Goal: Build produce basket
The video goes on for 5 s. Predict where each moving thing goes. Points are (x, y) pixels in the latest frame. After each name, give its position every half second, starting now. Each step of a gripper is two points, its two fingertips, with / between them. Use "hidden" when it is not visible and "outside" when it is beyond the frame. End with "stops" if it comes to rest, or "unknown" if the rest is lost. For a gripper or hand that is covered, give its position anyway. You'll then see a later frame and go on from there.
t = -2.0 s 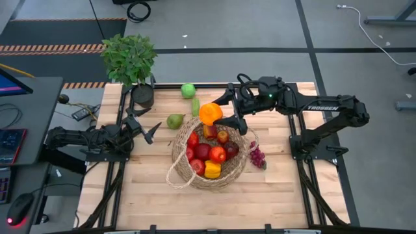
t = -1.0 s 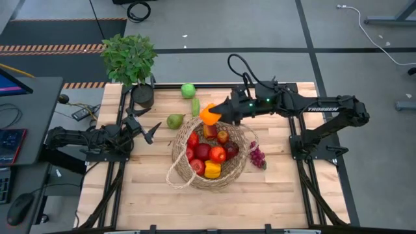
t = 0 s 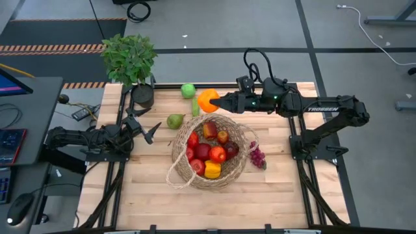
orange: (209, 101) (210, 121) (215, 141) (212, 153) (206, 157) (203, 160) stops
robot's right gripper: (210, 101)/(209, 100) (212, 122)/(209, 116) (214, 146)/(215, 135) (209, 160)/(214, 146) (205, 164)/(207, 148) (206, 170)/(205, 154) (206, 166)/(204, 147) (210, 144)/(212, 123) (239, 124)/(244, 104) (262, 129)/(261, 112) (278, 130)/(271, 117)

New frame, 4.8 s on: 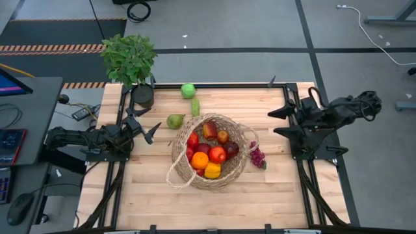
robot's left gripper: (152, 109)/(161, 122) (152, 109)/(161, 122) (152, 109)/(161, 122) (152, 109)/(161, 122) (152, 109)/(161, 122) (152, 109)/(161, 122) (152, 109)/(161, 122) (152, 109)/(161, 122) (155, 112)/(162, 124) (158, 118)/(157, 117) (159, 119)/(158, 119)
robot's right gripper: (272, 130)/(267, 115) (283, 131)/(274, 121) (281, 136)/(270, 129) (279, 141)/(268, 135) (263, 140)/(260, 134) (261, 138)/(261, 127) stops

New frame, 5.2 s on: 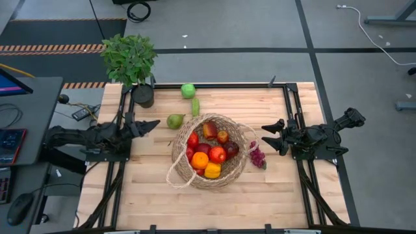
green pear: (175, 121) (175, 121) (175, 121) (175, 121) (175, 121) (175, 121) (174, 121) (178, 113) (195, 89) (198, 72) (195, 59)
robot's left gripper: (160, 121)/(158, 121) (166, 117)/(168, 118) (171, 110)/(176, 110) (173, 105)/(183, 107) (171, 108)/(183, 114) (170, 116)/(182, 122) (170, 119)/(180, 124) (175, 111)/(185, 115) (190, 82)/(197, 86) (194, 68)/(196, 71) (190, 53)/(188, 58)

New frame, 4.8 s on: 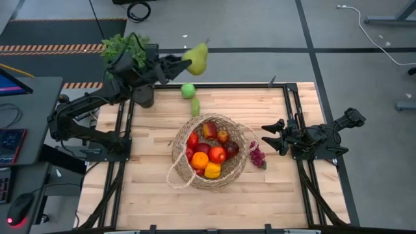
green pear: (196, 60) (194, 58) (194, 55) (193, 51) (194, 55) (196, 63) (199, 71) (195, 57) (193, 56) (214, 105) (211, 135)
robot's left gripper: (192, 56)/(189, 60) (189, 50)/(190, 63) (184, 45)/(194, 65) (184, 46)/(193, 59) (184, 45)/(194, 64) (192, 57)/(192, 68) (197, 69)/(190, 65) (192, 59)/(186, 51) (189, 59)/(186, 51) (209, 102)/(212, 101) (204, 128)/(211, 133)

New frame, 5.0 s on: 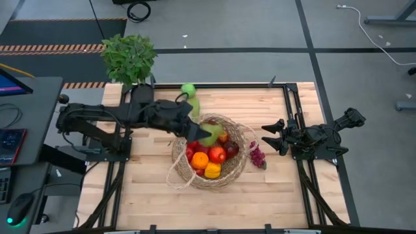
green pear: (211, 135) (208, 139) (211, 146) (214, 149) (217, 146) (219, 144) (220, 145) (218, 146) (215, 150) (212, 150) (209, 145)
dark red fruit: (230, 150) (230, 150) (230, 150) (230, 150) hidden hidden hidden hidden hidden (225, 140) (224, 139)
robot's left gripper: (204, 128)/(211, 133) (202, 134)/(213, 145) (213, 141)/(224, 152) (217, 144)/(227, 156) (213, 140)/(223, 152) (217, 137)/(226, 149) (220, 137)/(227, 150) (218, 136)/(225, 150) (216, 143)/(221, 157) (213, 143)/(219, 156) (208, 134)/(214, 148)

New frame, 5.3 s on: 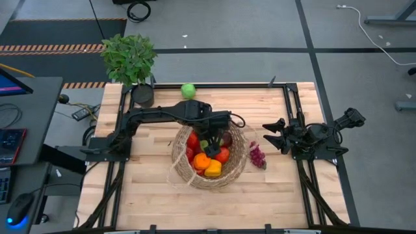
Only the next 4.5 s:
green pear: (209, 143) (213, 138) (215, 139) (218, 137) (221, 138) (221, 141) (218, 144) stops
robot's left gripper: (209, 135)/(214, 150) (209, 129)/(214, 144) (211, 129)/(216, 145) (212, 127)/(216, 144) (216, 125)/(217, 144) (217, 127)/(219, 146) (210, 117)/(213, 136) (201, 97)/(207, 114) (197, 90)/(204, 103) (186, 91)/(197, 98)
robot's right gripper: (263, 136)/(262, 126) (266, 132)/(264, 124) (272, 123)/(268, 113) (241, 128)/(245, 112) (227, 135)/(228, 118) (215, 141)/(218, 127) (225, 126)/(226, 111) (251, 128)/(250, 112) (270, 138)/(263, 123) (284, 144)/(272, 131)

